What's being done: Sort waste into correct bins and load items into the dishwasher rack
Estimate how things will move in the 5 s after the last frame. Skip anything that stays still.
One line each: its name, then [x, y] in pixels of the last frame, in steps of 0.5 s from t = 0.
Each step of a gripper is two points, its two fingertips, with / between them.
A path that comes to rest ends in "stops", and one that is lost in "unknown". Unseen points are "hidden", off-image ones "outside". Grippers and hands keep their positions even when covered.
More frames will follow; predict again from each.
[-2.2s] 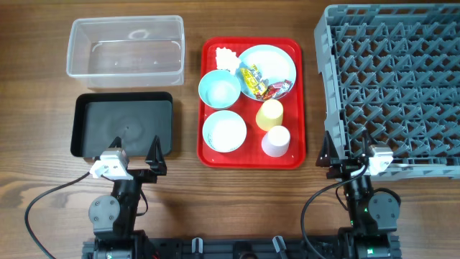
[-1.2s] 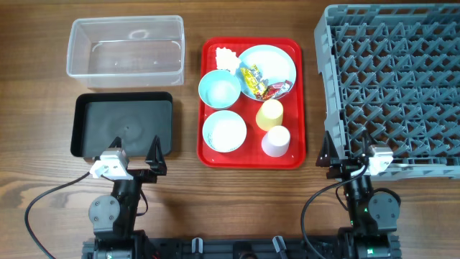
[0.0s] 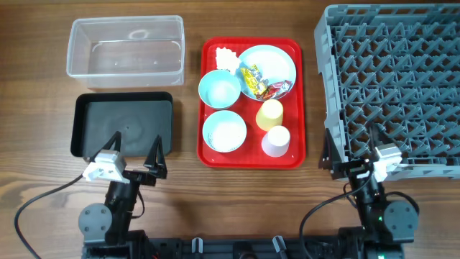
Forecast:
yellow wrapper: [253, 80] [253, 80] [253, 80] [254, 81] [257, 86] hidden [118, 68] [113, 68] stops
red wrapper: [276, 90] [276, 90] [276, 90] [275, 90] [272, 90] [249, 85] [155, 67] [138, 62] stops
robot's left gripper: [120, 132]/[158, 136] [112, 99]/[151, 96] [135, 77]/[171, 71] [250, 41]/[282, 54] [257, 84]/[281, 96] [271, 75]/[271, 75] [145, 36]/[152, 35] [191, 28]/[222, 30] [231, 57]/[236, 58] [231, 35]/[234, 35] [217, 58]/[230, 58]
robot's right gripper: [327, 129]/[369, 120] [317, 78]/[358, 66] [305, 67]/[340, 61] [369, 76]/[406, 88] [368, 79]/[404, 92] stops

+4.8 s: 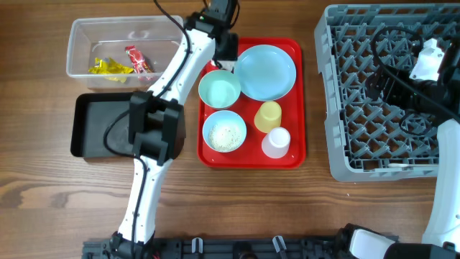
crumpled white napkin: [227, 60] hidden hidden [148, 68] [147, 68] [147, 68] [146, 68] hidden [146, 68] stops
blue bowl: [224, 131] [224, 131] [224, 131] [224, 131] [224, 131] [224, 131] [224, 131] [189, 118] [159, 120] [148, 118] [141, 110]
white rice: [226, 135] [226, 135] [226, 135] [226, 135] [226, 135] [226, 135] [226, 135] [190, 122] [157, 123] [140, 133] [135, 134]
robot's left gripper: [213, 51]/[234, 52] [224, 60]/[224, 60] [167, 29]/[167, 29] [159, 50]/[194, 45] [223, 110]/[253, 116] [226, 139]/[249, 148] [244, 144]/[246, 145] [232, 125]/[232, 125] [170, 108]/[170, 108] [146, 112]/[146, 112] [144, 101]/[144, 101]

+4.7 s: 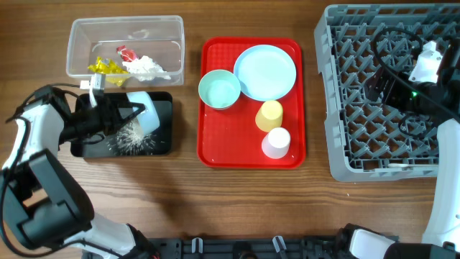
blue bowl: [143, 112] [139, 108] [137, 105] [173, 107] [218, 121] [218, 125] [218, 125] [218, 125] [217, 144] stops
light blue plate: [265, 73] [265, 73] [265, 73] [265, 73] [265, 72] [266, 72] [266, 72] [265, 70] [304, 48] [376, 6] [381, 19]
green bowl: [219, 89] [219, 89] [219, 89] [219, 89] [219, 88] [220, 86] [220, 86] [220, 86] [218, 103] stops
robot's left gripper: [144, 107]/[144, 107] [142, 100]/[142, 100] [130, 98]/[130, 98] [188, 99]/[188, 99] [233, 130]/[236, 132] [195, 70]/[231, 77] [180, 77]/[214, 79] [179, 77]/[214, 80] [102, 77]/[137, 63] stops
robot's right gripper: [366, 84]/[401, 98] [366, 85]/[401, 98] [366, 85]/[401, 98] [366, 84]/[401, 98] [366, 84]/[401, 98] [321, 72]/[354, 76] [281, 83]/[298, 86] [281, 87]/[289, 89] [297, 63]/[298, 63] outside [434, 11]/[435, 11]

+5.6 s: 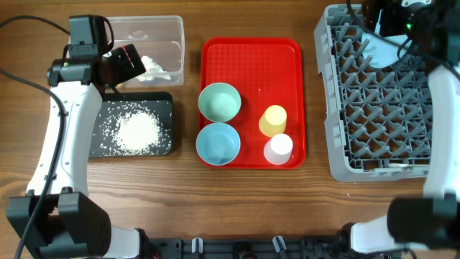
yellow cup: [273, 121] [273, 121] [273, 119] [328, 103] [378, 106] [425, 121] [422, 126] [420, 131] hidden hidden [420, 132]
pale pink cup: [278, 149] [278, 149] [278, 149] [278, 149] [278, 149] [278, 149] [278, 149] [277, 149] [298, 109] [377, 104] [459, 122]
robot's right gripper: [361, 6]/outside [257, 102]/[285, 95] [264, 118]/[285, 115] [278, 96]/[301, 94] [434, 100]/[458, 117] [422, 109]/[445, 127] [343, 87]/[379, 97] [261, 149]/[291, 145] [272, 139]/[291, 138] [437, 88]/[458, 104] [453, 109]/outside

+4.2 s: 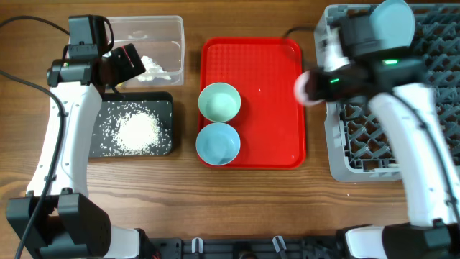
pale pink cup: [309, 89] [422, 114] hidden [453, 131] stops
green bowl: [219, 102] [219, 102] [219, 102] [219, 102] [219, 102] [302, 57] [366, 25] [376, 24] [375, 32] stops
robot's right gripper: [309, 89]/[332, 91] outside [444, 100]/outside [245, 102]/[275, 96] [234, 96]/[244, 93] [288, 68]/[288, 68] outside [386, 9]/[386, 8] [379, 20]/[380, 19] [348, 40]/[371, 15] [313, 31]/[354, 29]

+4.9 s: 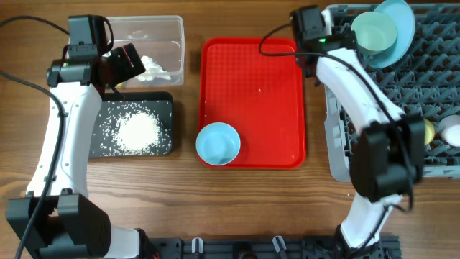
blue bowl: [218, 144] [218, 144] [218, 144] [218, 144] [218, 144] [218, 144] [218, 144] [218, 144] [218, 144] [221, 142] [245, 122]
green bowl: [374, 32] [372, 34] [370, 34] [363, 31] [363, 31] hidden [377, 24] [370, 26] [351, 27] [344, 27] [344, 27]
robot's right gripper: [319, 57]/[354, 46] [376, 48]/[405, 70] [350, 34]/[375, 58] [362, 45]/[373, 60] [370, 50]/[371, 50] [382, 42]/[383, 42] [385, 4]/[385, 4] [376, 16]/[376, 15] [298, 32]/[323, 10] [232, 119]/[253, 110] [248, 124]/[248, 124]

